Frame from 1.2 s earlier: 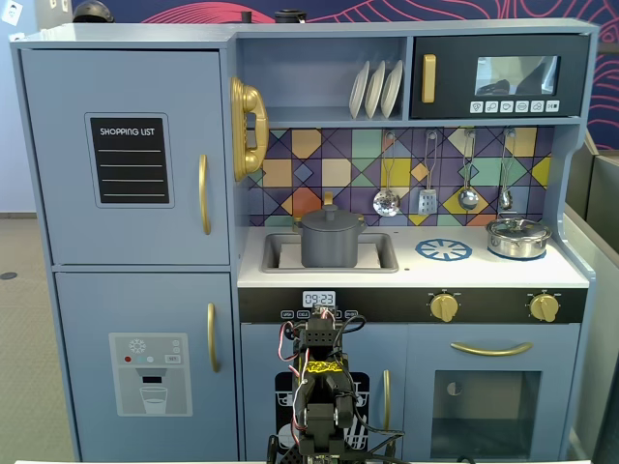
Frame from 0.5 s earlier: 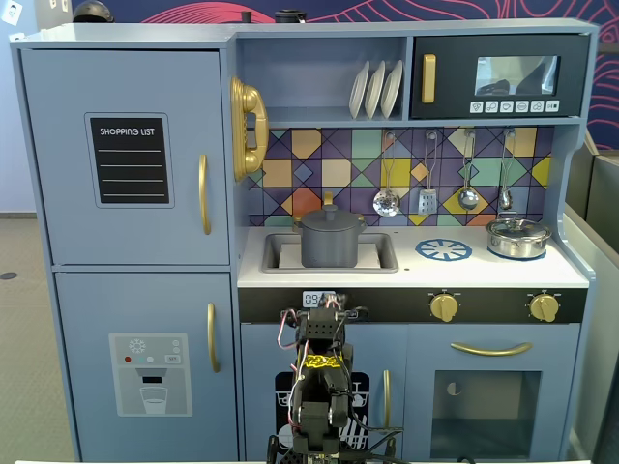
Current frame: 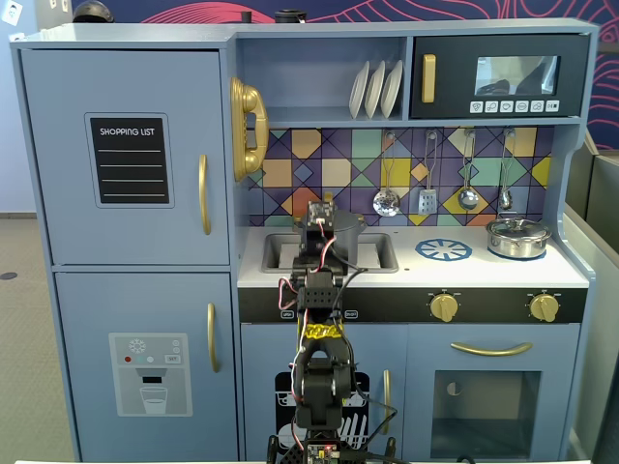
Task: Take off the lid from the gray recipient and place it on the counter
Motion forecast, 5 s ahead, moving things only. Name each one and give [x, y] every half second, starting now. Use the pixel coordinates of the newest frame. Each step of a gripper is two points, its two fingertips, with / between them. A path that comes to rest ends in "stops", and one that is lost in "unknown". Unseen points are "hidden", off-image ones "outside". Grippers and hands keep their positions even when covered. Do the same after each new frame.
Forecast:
gray pot lid: [330, 218] [330, 218] [330, 218] [330, 218] [330, 218] [350, 215] [386, 210] [416, 242] [430, 260] stops
black robot gripper: [317, 237]/[327, 237] [320, 219]/[340, 219] [322, 215]/[350, 215] [324, 213]/[350, 213] [325, 212]/[344, 212] [344, 206]/[356, 207] [380, 200]/[393, 202] [411, 233]/[423, 235] [424, 251]/[437, 253] [424, 256]/[443, 259] [403, 272]/[422, 275]

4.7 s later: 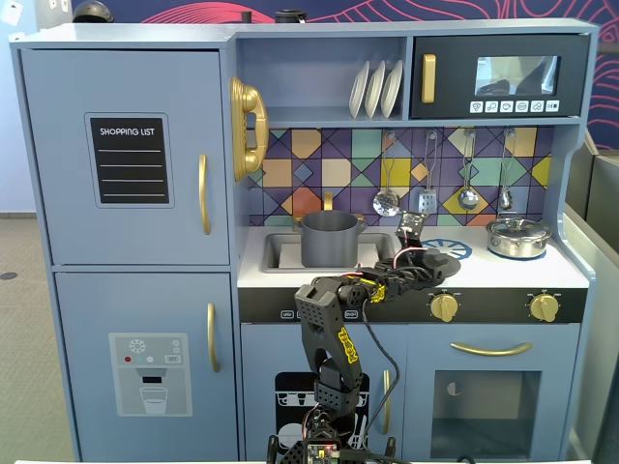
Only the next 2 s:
black robot gripper: [424, 257]/[446, 261] [389, 282]/[406, 284] [353, 306]/[366, 307] [318, 331]/[326, 331] [320, 335]/[328, 335]

